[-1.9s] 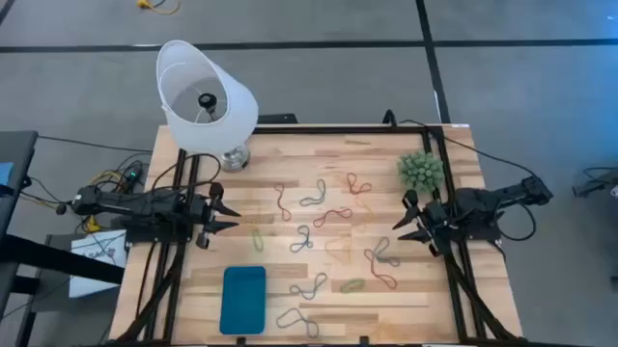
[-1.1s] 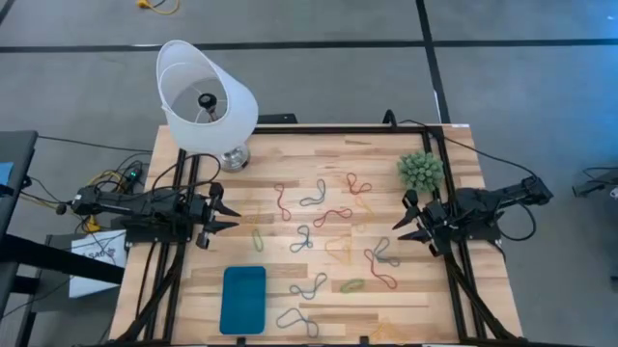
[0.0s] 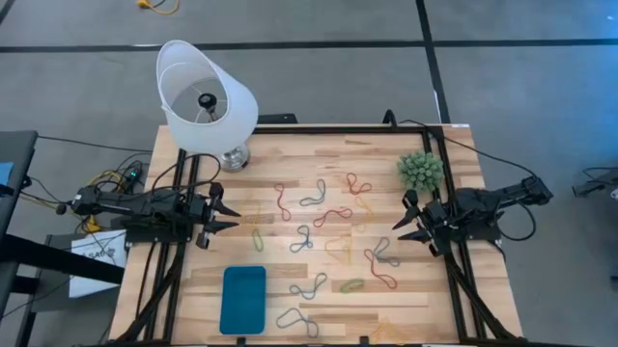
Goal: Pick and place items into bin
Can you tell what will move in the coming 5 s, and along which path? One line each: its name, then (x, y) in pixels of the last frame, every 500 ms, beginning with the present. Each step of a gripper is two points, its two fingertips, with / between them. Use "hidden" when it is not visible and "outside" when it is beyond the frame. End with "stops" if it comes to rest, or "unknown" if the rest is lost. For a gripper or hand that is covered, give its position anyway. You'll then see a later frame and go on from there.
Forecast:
red rubber band: (358, 184) (358, 184) (358, 184) (358, 184) (358, 184) (358, 184) (358, 184) (358, 184) (357, 184) (341, 196) (305, 231)
robot's left gripper: (240, 217)/(239, 223) (240, 217)/(239, 223) (240, 217)/(239, 223) (240, 216)/(238, 223) (241, 209)/(239, 215) (238, 201)/(237, 206) (236, 196)/(235, 202) (237, 198)/(236, 204) (248, 192)/(249, 199) (266, 199)/(267, 206) (256, 175)/(259, 180)
robot's right gripper: (398, 238)/(393, 229) (398, 238)/(393, 229) (398, 238)/(393, 229) (399, 237)/(394, 228) (401, 236)/(396, 227) (385, 211)/(385, 203) (359, 195)/(362, 187) (351, 194)/(353, 187) (351, 191)/(353, 184) (351, 190)/(351, 190) (301, 230)/(301, 230)

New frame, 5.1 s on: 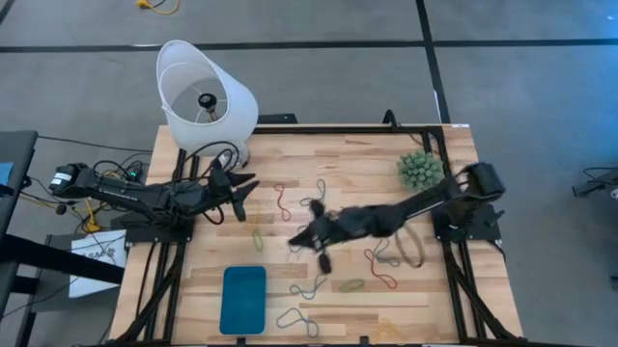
red rubber band: (293, 245) (242, 283) (247, 283) (247, 284) (247, 284) (247, 284) (247, 284) (247, 284) (247, 284) (247, 284) hidden
red rubber band: (282, 202) (282, 202) (282, 202) (282, 202) (282, 202) (282, 202) hidden hidden (275, 224) (257, 272) hidden
robot's left gripper: (256, 175)/(259, 180) (256, 176)/(259, 181) (256, 177)/(259, 182) (266, 192)/(268, 197) (283, 202)/(285, 207) (282, 201)/(285, 206) (279, 194)/(283, 198) (279, 197)/(280, 198) (282, 213)/(282, 213) (249, 277)/(249, 277) (244, 279)/(245, 282)
robot's right gripper: (287, 244)/(287, 244) (244, 283)/(244, 283) (249, 280)/(247, 274) (289, 247)/(286, 239) (354, 214)/(352, 205) (364, 229)/(362, 222) (363, 229)/(361, 221) (363, 229)/(361, 221) (362, 230)/(360, 223) (350, 237)/(349, 230) (347, 240)/(346, 233)

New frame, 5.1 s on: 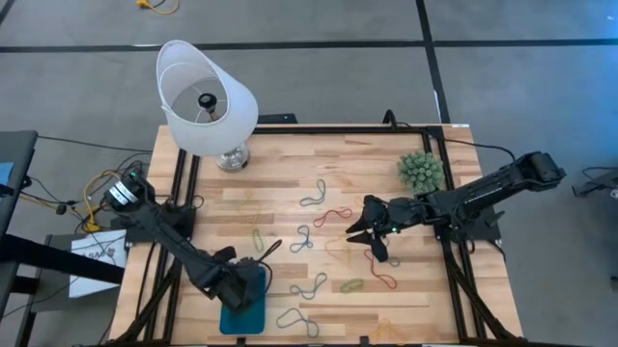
red rubber band: (332, 217) (332, 217) (332, 217) (332, 217) (329, 215) (298, 233) (264, 260) (238, 282) (246, 278) stops
robot's left gripper: (244, 278)/(246, 283) (261, 256)/(262, 265) (246, 203)/(249, 212) (260, 203)/(261, 213) (263, 201)/(264, 211) (263, 197)/(264, 207) (262, 186)/(265, 196) (260, 189)/(262, 198) stops
robot's right gripper: (347, 239)/(346, 232) (344, 233)/(344, 226) (340, 218)/(341, 212) (333, 212)/(335, 205) (327, 209)/(327, 209) (304, 223)/(304, 223) (256, 274)/(256, 274) (240, 278)/(240, 278) (248, 276)/(247, 270) (275, 261)/(274, 253) (346, 241)/(346, 233)

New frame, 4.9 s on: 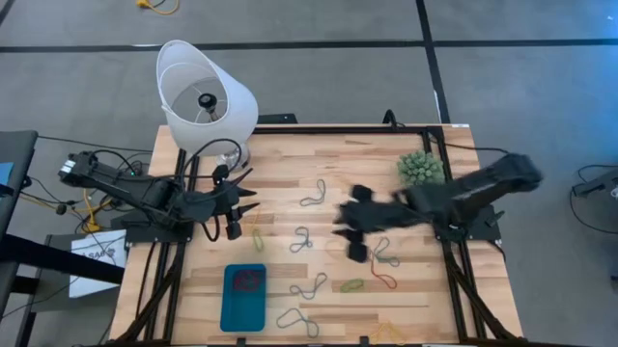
red rubber band: (380, 270) (380, 270) (380, 270) (379, 270) hidden hidden (296, 262) (255, 272) (245, 283) stops
robot's left gripper: (257, 193)/(260, 202) (259, 193)/(261, 202) (259, 193)/(261, 202) (259, 193)/(261, 202) (259, 193)/(261, 202) (259, 193)/(261, 202) (256, 181)/(260, 190) (255, 178)/(259, 187) (256, 182)/(260, 191) (256, 182)/(260, 191) (242, 182)/(246, 189)
robot's right gripper: (334, 233)/(335, 225) (368, 264)/(369, 258) (376, 278)/(379, 272) (374, 276)/(377, 270) (375, 273)/(377, 270) (358, 269)/(358, 269) (287, 256)/(287, 256) (245, 276)/(245, 276) (247, 283)/(247, 281) (254, 280)/(253, 272) (309, 239)/(307, 230)

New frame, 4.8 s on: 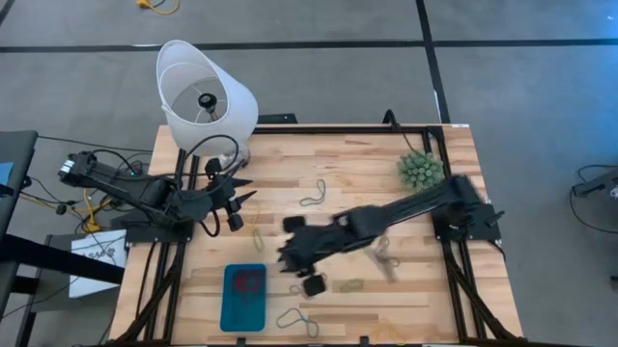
yellow rubber band: (250, 212) (250, 212) (250, 212) (250, 212) hidden hidden hidden hidden (244, 300) stops
robot's left gripper: (253, 181)/(257, 189) (243, 192)/(247, 199) (254, 211)/(258, 216) (256, 215)/(260, 219) (255, 213)/(260, 218) (256, 215)/(257, 215) (264, 245)/(264, 245) (239, 293)/(239, 293) (247, 288)/(247, 289) (253, 275)/(255, 283) (261, 248)/(262, 257)
robot's right gripper: (281, 267)/(279, 259) (348, 245)/(346, 236) (371, 256)/(368, 249) (369, 254)/(366, 246) (369, 254)/(366, 246) (369, 254)/(366, 246) (369, 253)/(366, 246) (369, 253)/(366, 246) (368, 252)/(365, 244) (360, 228)/(360, 220) (361, 209)/(365, 204)

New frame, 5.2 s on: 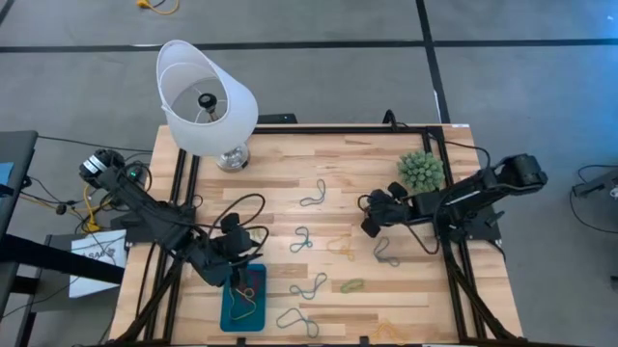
yellow rubber band: (364, 214) (364, 214) (340, 229) (284, 267) (248, 292) (245, 300) (249, 304) stops
robot's left gripper: (261, 245)/(263, 254) (262, 244)/(263, 252) (263, 234)/(265, 243) (263, 201)/(268, 208) (262, 199)/(267, 206) (262, 201)/(267, 208) (262, 202)/(266, 209) (261, 205)/(265, 212) (253, 210)/(257, 217) (255, 202)/(259, 209) (259, 207)/(263, 213)
robot's right gripper: (365, 208)/(368, 203) (366, 210)/(368, 207) (342, 219)/(342, 219) (291, 261)/(291, 261) (247, 300)/(247, 300) (237, 288)/(237, 286) (253, 287)/(252, 285) (318, 241)/(318, 240) (380, 212)/(380, 211) (365, 226)/(366, 222) (348, 253)/(348, 246)

